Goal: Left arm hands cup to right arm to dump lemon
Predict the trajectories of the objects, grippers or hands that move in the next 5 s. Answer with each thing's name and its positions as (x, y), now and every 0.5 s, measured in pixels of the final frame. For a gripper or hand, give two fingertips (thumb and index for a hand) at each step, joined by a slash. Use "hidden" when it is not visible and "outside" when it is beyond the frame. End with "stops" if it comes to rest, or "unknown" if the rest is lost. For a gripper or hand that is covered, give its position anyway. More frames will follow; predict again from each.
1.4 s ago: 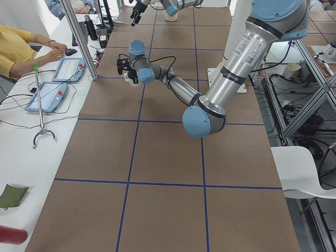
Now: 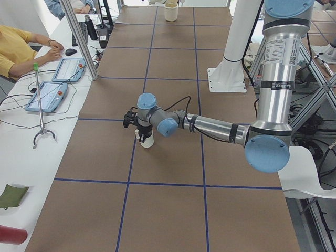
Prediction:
human hand on the right: (59, 49)/(62, 50) (57, 41)/(60, 43) (57, 43)/(61, 44) (57, 44)/(61, 45) (58, 46)/(62, 46) (58, 47)/(62, 48) stops
robot's left gripper: (145, 142)/(145, 142) (145, 147)/(148, 140) (135, 161)/(141, 146) (133, 179)/(141, 161) (139, 183)/(145, 165) (141, 178)/(147, 160) stops
robot's right gripper: (144, 2)/outside (148, 4)/outside (150, 5)/(148, 0) (153, 7)/(152, 2) (155, 9)/(154, 4) (158, 10)/(157, 5) stops

